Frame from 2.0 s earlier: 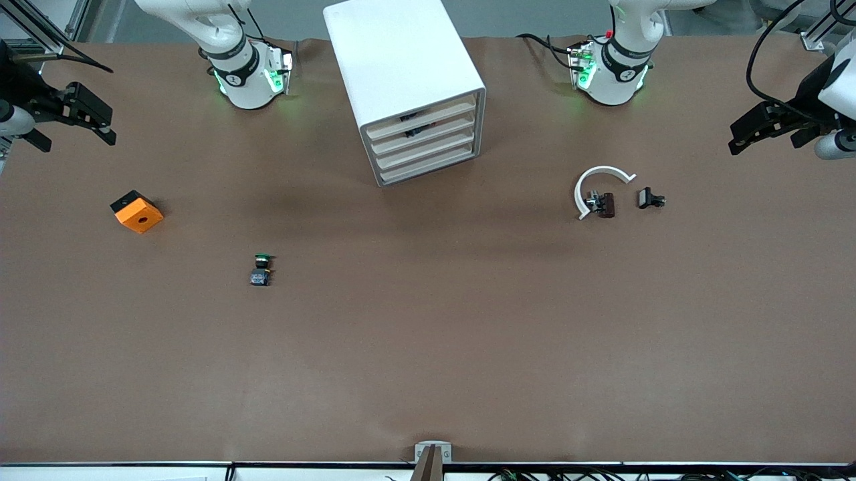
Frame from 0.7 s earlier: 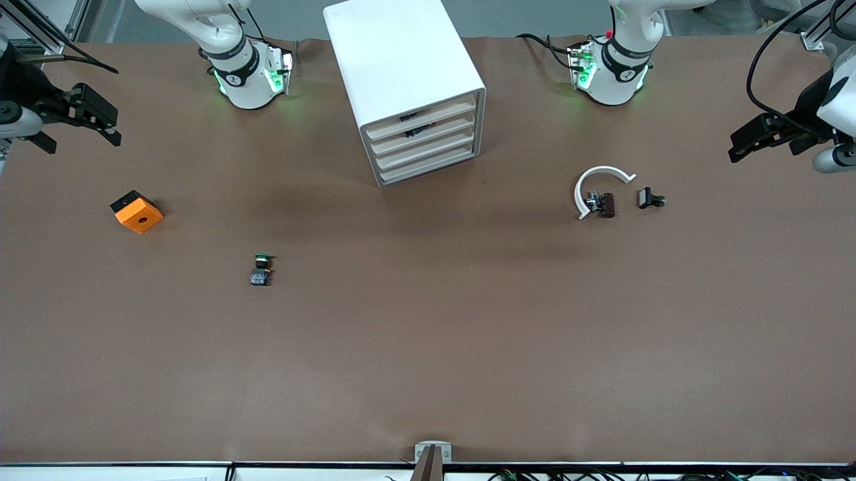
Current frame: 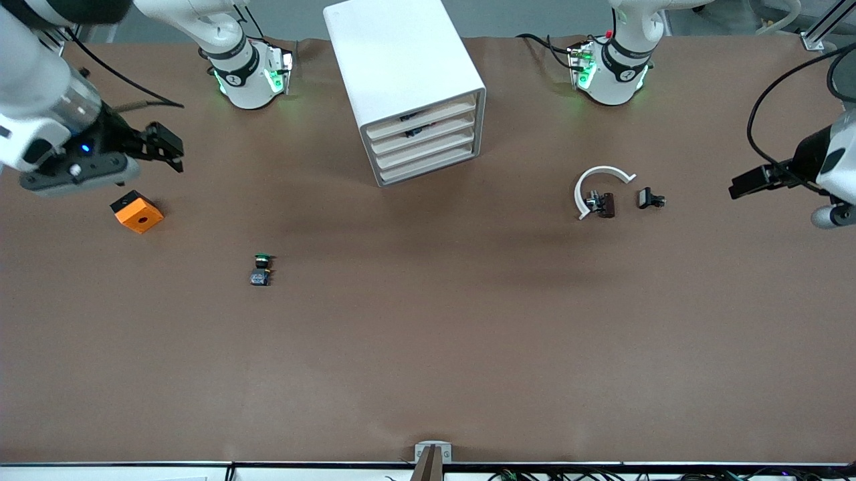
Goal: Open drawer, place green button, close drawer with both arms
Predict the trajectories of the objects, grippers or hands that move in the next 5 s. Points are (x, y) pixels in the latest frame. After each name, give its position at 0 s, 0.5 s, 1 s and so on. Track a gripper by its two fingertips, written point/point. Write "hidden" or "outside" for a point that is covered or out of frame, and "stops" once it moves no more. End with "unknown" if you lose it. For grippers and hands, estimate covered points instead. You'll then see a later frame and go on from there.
green push button: (261, 270) (261, 270) (261, 270) (261, 270) (261, 270) (261, 270) (261, 270) (254, 273) (247, 272) (242, 267) (237, 263)
robot's left gripper: (733, 194)/(784, 182) (711, 236)/(755, 217) (664, 259)/(696, 230) (613, 270)/(636, 238) (575, 265)/(592, 231) (546, 251)/(563, 218) (499, 227)/(510, 194) (475, 214)/(479, 182) (456, 201)/(455, 171) (441, 188)/(438, 160) (435, 179)/(430, 152)
robot's right gripper: (126, 181)/(180, 169) (174, 237)/(219, 225) (198, 266)/(239, 257) (219, 279)/(256, 273) (234, 279)/(268, 276) (240, 279)/(272, 276) (252, 278)/(267, 277) (249, 285)/(264, 284) (233, 276)/(251, 274) stops

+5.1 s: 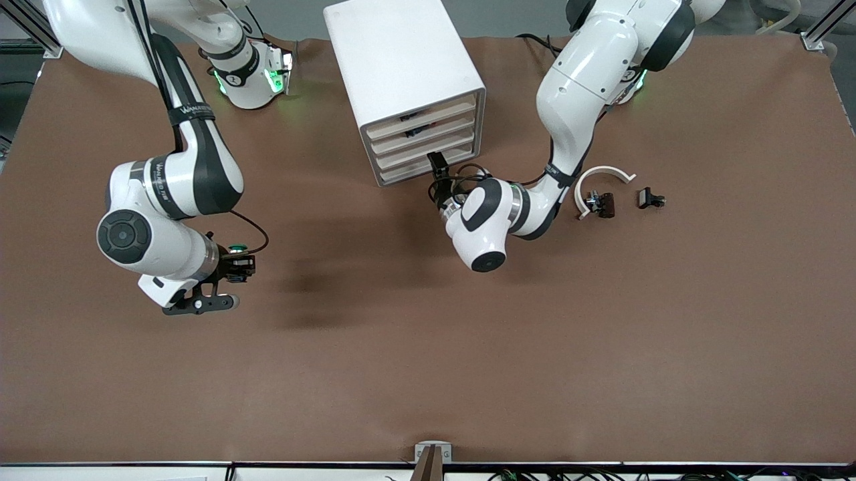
green push button: (237, 262) (237, 262) (237, 262) (237, 262) (237, 262) (240, 260) (259, 245) (305, 220) (356, 193) (392, 179) (416, 181)
white drawer: (417, 124) (417, 124) (417, 124) (417, 124) (419, 128) (426, 143) (430, 153) (433, 161) (435, 169) stops
robot's left gripper: (435, 178)/(429, 151) (428, 167)/(422, 140) (425, 160)/(419, 136) (421, 150)/(420, 142) (422, 149)/(421, 146) (432, 169)/(431, 165) (436, 180)/(435, 176) (439, 190)/(438, 186) (440, 203)/(438, 195) (450, 230)/(443, 202) (470, 255)/(464, 225)
robot's right gripper: (229, 273)/(247, 272) (229, 273)/(247, 272) (229, 273)/(247, 272) (229, 273)/(247, 272) (229, 273)/(247, 272) (230, 274)/(248, 272) (248, 258)/(267, 257) (285, 227)/(304, 229) (340, 193)/(358, 199) (376, 177)/(390, 187) (404, 179)/(414, 192)

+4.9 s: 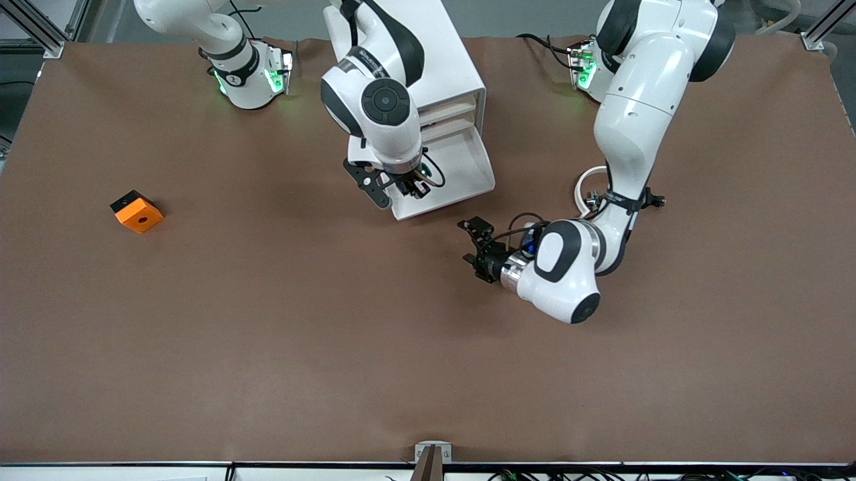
robot's left gripper: (467, 252)/(461, 222) (489, 272)/(486, 239) (514, 290)/(513, 255) (530, 300)/(528, 262) (534, 300)/(533, 262) (533, 301)/(534, 262) (543, 300)/(549, 260) (553, 300)/(569, 263) (539, 303)/(567, 275) (515, 296)/(547, 273) (485, 271)/(517, 252)
robot's right gripper: (402, 179)/(413, 191) (414, 176)/(423, 189) (419, 182)/(428, 194) (419, 181)/(429, 194) (415, 173)/(436, 200) (404, 161)/(426, 192) (374, 144)/(402, 175) (287, 151)/(329, 173) (180, 180)/(230, 185) (123, 192)/(175, 191) (100, 194)/(151, 191)

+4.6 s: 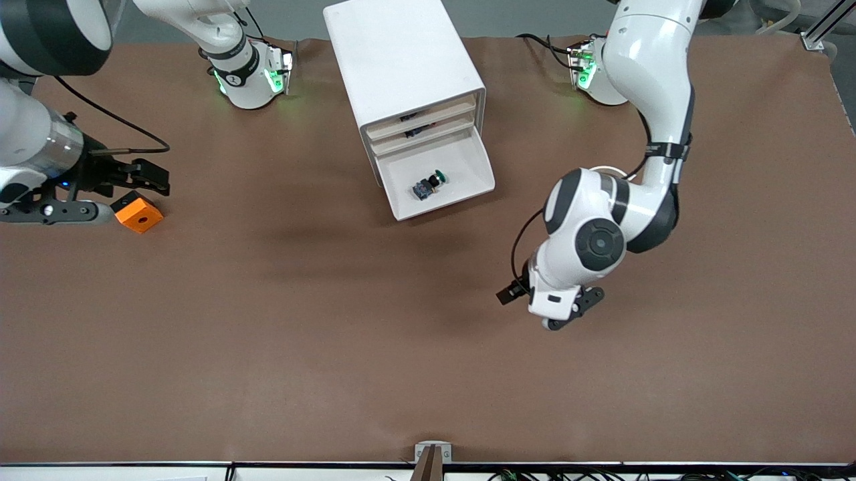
white drawer: (435, 170) (435, 170) (435, 170) (435, 170) (435, 170) (433, 165) (430, 157) (425, 145) (422, 136) (420, 130) (418, 126)
robot's left gripper: (507, 292)/(538, 270) (481, 267)/(514, 249) (458, 247)/(490, 232) (445, 237)/(476, 219) (434, 224)/(465, 209) (425, 214)/(456, 200) (418, 203)/(449, 191) (411, 187)/(442, 176) (407, 181)/(439, 171) (404, 173)/(435, 163) (406, 165)/(437, 156)
robot's right gripper: (114, 191)/(166, 190) (97, 192)/(149, 189) (77, 173)/(131, 168) (57, 157)/(115, 152) (40, 144)/(101, 139) (38, 144)/(99, 139) (42, 147)/(103, 142) stops

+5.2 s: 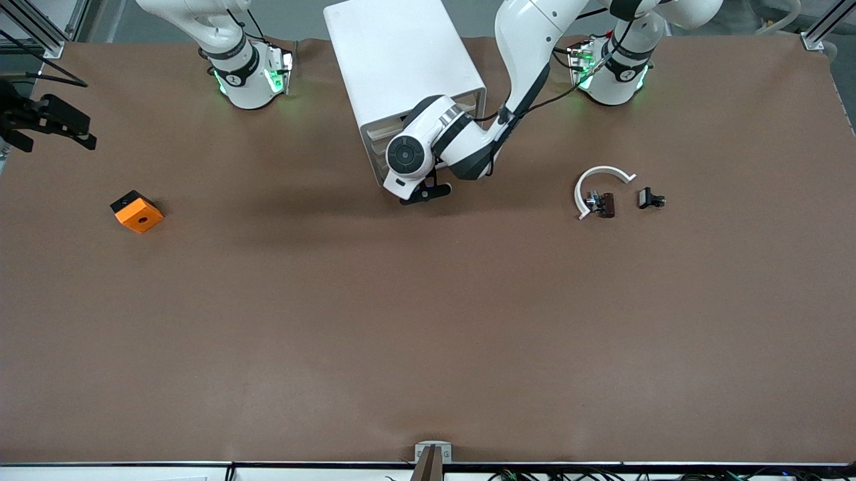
robot's left gripper: (406, 163)/(437, 154) (405, 163)/(436, 153) (413, 184)/(444, 171) (438, 236)/(469, 218) (521, 288)/(556, 266) (633, 297)/(673, 277) (693, 270)/(738, 254) (722, 244)/(771, 234) (724, 224)/(774, 215) (714, 198)/(766, 192) (709, 173)/(765, 168)
robot's right gripper: (34, 147)/(92, 144) (14, 153)/(73, 153) (19, 162)/(78, 161) stops

